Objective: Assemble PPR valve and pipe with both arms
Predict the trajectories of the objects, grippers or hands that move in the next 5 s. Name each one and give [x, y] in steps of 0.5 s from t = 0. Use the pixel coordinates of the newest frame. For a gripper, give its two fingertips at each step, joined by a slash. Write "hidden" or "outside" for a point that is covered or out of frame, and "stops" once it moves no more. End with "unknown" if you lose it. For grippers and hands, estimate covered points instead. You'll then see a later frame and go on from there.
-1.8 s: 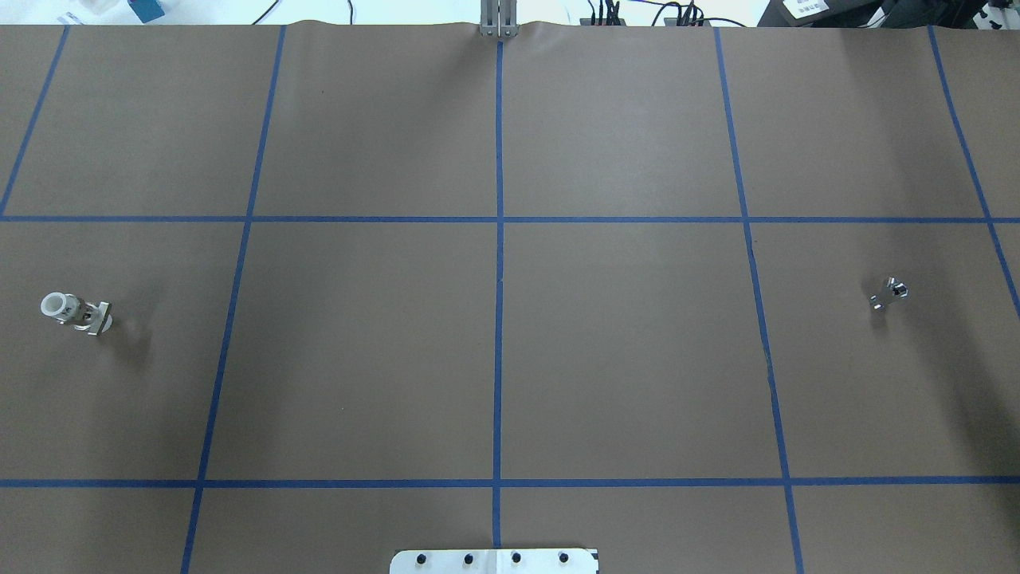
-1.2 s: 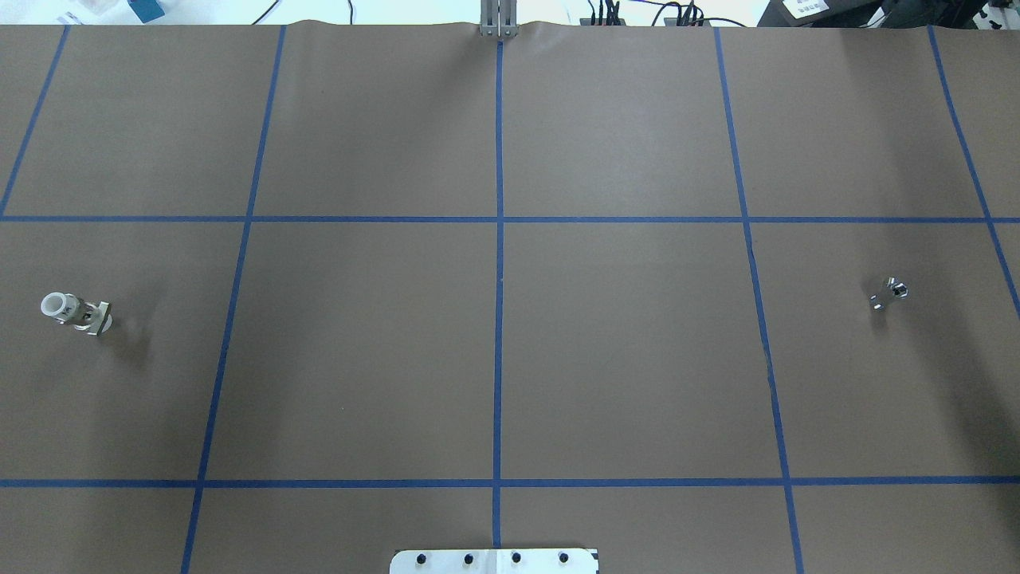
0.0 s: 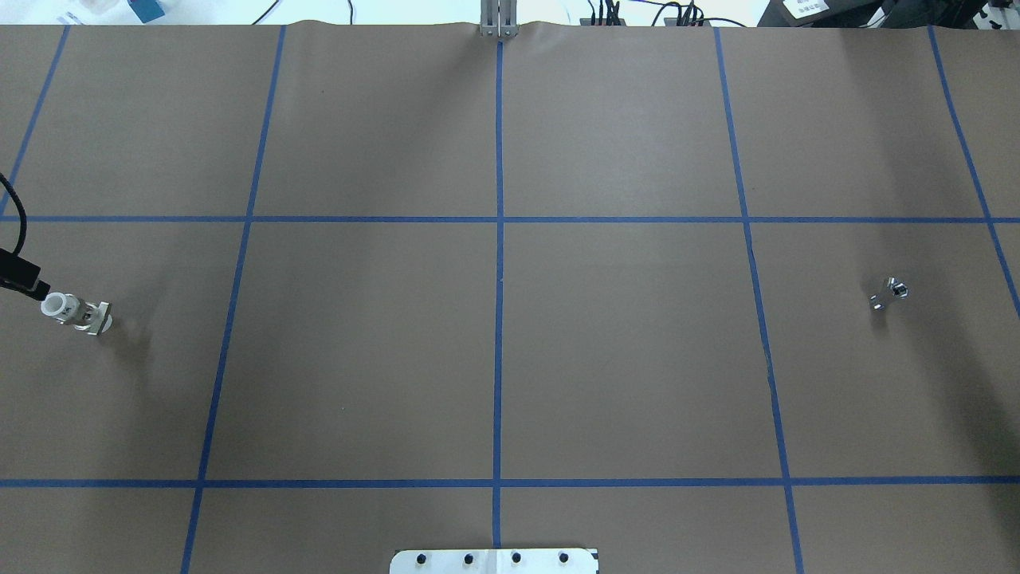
white PPR valve: [78, 314] [78, 314] [78, 314] [78, 314] [79, 314] [82, 313] [111, 304] [234, 275] [357, 246] [459, 235] [504, 246]
robot's left gripper: outside/[43, 292] [13, 292]/[75, 298] [27, 297]/[87, 304] [33, 304]/[91, 311] [38, 306]/[90, 312] [52, 309]/[82, 312] [62, 299]/[86, 301] [166, 255]/[193, 253] [335, 247]/[363, 242] [448, 239]/[472, 231] [490, 249]/[512, 241]

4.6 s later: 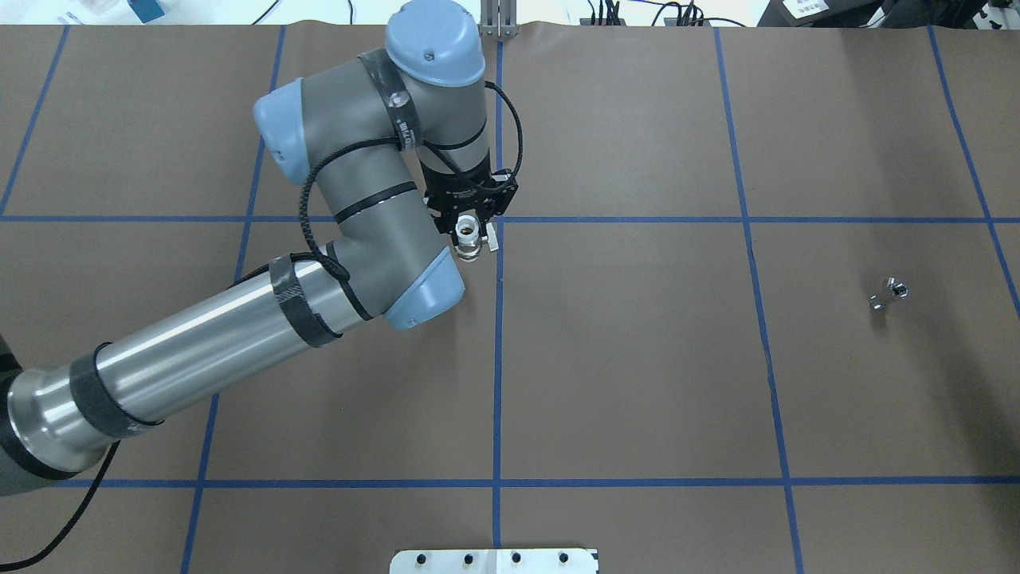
white PPR valve: [470, 234] [504, 248] [505, 258] stops
robot's left gripper: [455, 239]/[479, 231] [491, 251]/[514, 243] [494, 261]/[516, 252] [492, 263]/[514, 255] [490, 265]/[512, 257] [484, 266]/[518, 254] [478, 252]/[524, 234] [337, 247]/[390, 236] [181, 231]/[237, 232] [154, 225]/[211, 228] [155, 225]/[211, 228]
robot's right gripper: outside outside outside outside outside outside outside [959, 263]/outside [894, 286]/[952, 290] [873, 292]/[926, 297] [869, 294]/[915, 297]

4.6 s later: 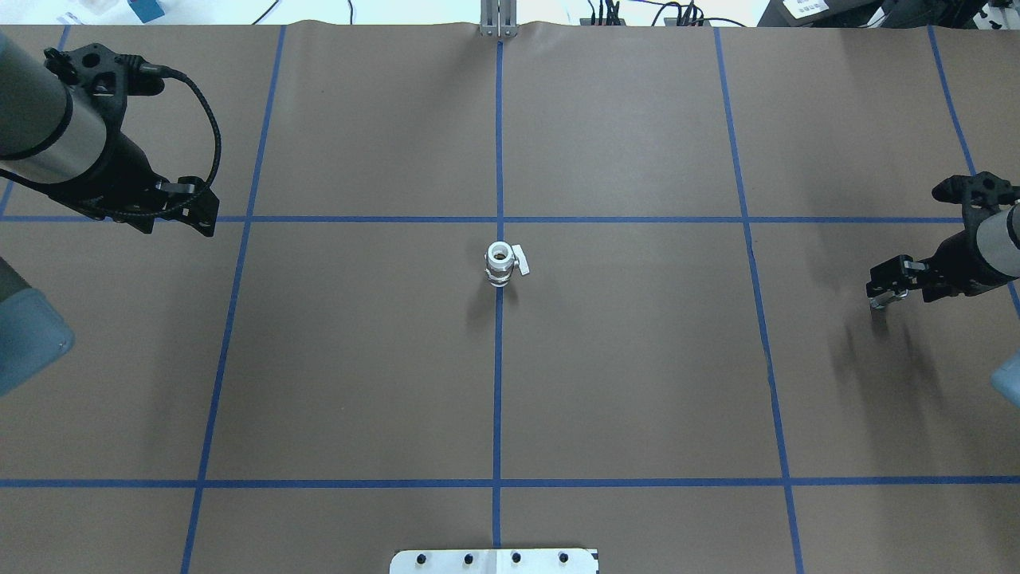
small chrome pipe fitting: [889, 293] [888, 290] [884, 284] [789, 222] [640, 180] [543, 194] [510, 210] [506, 223] [502, 235] [500, 243] [500, 245]
robot's left gripper: [154, 225]/[211, 228] [155, 225]/[211, 228] [156, 225]/[213, 228] [91, 211]/[148, 219] outside/[62, 212] stops
robot's right gripper: [871, 292]/[924, 296] [870, 294]/[913, 298] [879, 289]/[896, 290] [798, 208]/[816, 211] [626, 180]/[645, 187] [516, 202]/[534, 210] [500, 210]/[517, 219] [499, 221]/[516, 230] [493, 237]/[511, 246] stops

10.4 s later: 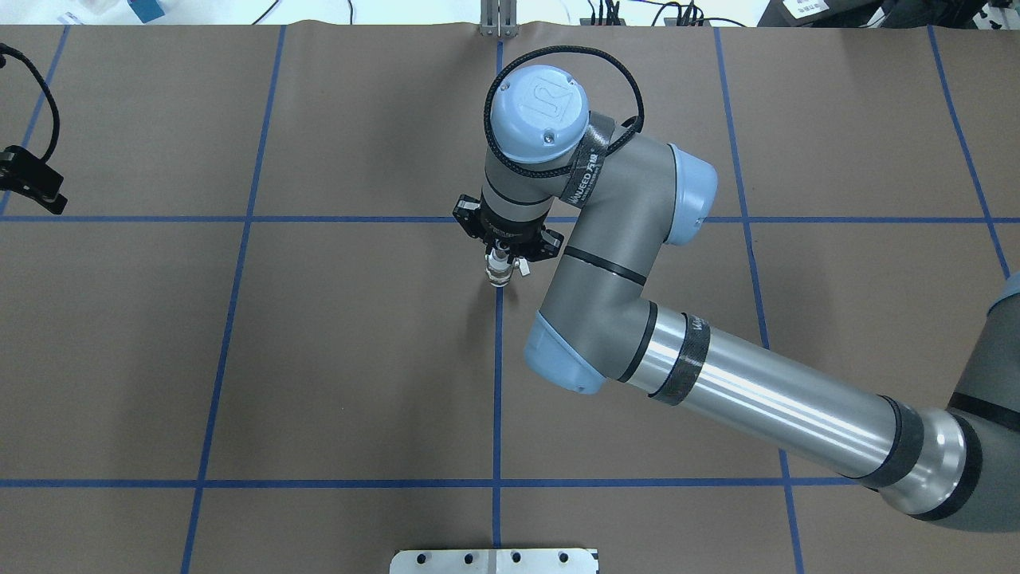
robot's left gripper: outside/[59, 207] outside/[59, 207] outside/[59, 207] outside/[59, 207] outside/[60, 206] outside/[54, 205] outside outside outside stops
robot's right gripper: [493, 250]/[511, 257] [490, 249]/[515, 259] [484, 246]/[521, 261] [483, 246]/[520, 261] [482, 227]/[521, 244] [570, 203]/[622, 227] [739, 196]/[805, 211] [943, 193]/[1014, 193] outside outside outside

